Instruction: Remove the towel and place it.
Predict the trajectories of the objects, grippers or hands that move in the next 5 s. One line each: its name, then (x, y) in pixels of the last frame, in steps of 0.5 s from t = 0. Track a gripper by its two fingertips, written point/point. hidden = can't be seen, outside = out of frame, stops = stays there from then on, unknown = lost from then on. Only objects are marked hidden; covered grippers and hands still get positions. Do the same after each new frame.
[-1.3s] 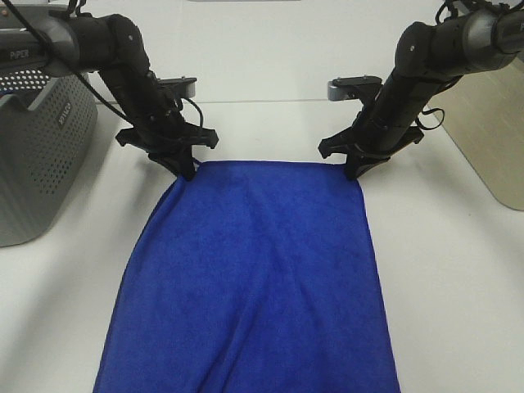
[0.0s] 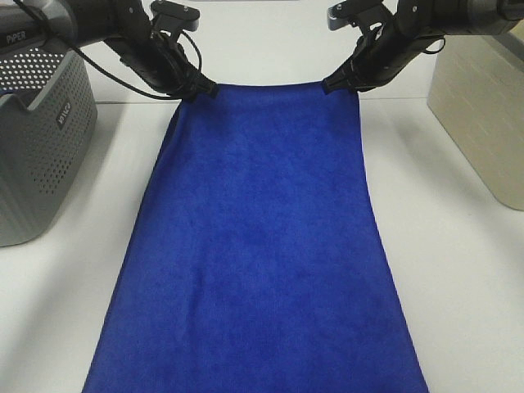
blue towel: (260, 255) (254, 246) (251, 252) (250, 253) (249, 255) (248, 259) stops
left gripper: (211, 96)/(216, 91) (215, 84)/(220, 78) (216, 93)/(221, 88) (217, 96)/(222, 91) (217, 102)/(222, 96) (216, 108)/(222, 102) (215, 115)/(222, 109) (165, 97)/(195, 102) (111, 73)/(166, 89) (97, 47)/(158, 60) (98, 48)/(158, 59)
right gripper: (323, 87)/(327, 93) (320, 72)/(323, 79) (314, 91)/(317, 97) (310, 93)/(314, 100) (311, 99)/(315, 106) (314, 106)/(318, 113) (317, 114)/(321, 120) (336, 93)/(358, 94) (358, 71)/(400, 67) (382, 67)/(429, 69) (382, 66)/(431, 68)

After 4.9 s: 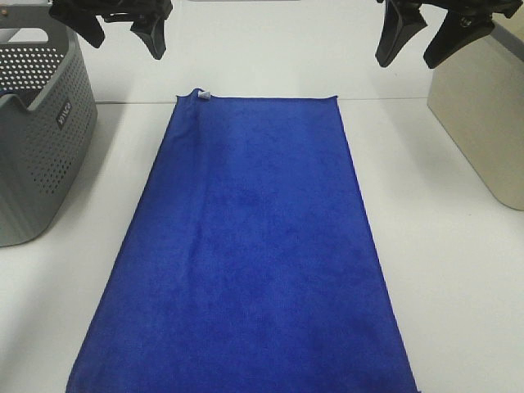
left gripper: (97, 47)/(158, 59) (98, 47)/(159, 58) (80, 28)/(143, 38) outside outside outside outside outside outside outside outside
right gripper: (382, 66)/(431, 68) (384, 66)/(432, 67) (397, 46)/(447, 50) outside outside outside outside outside outside outside outside

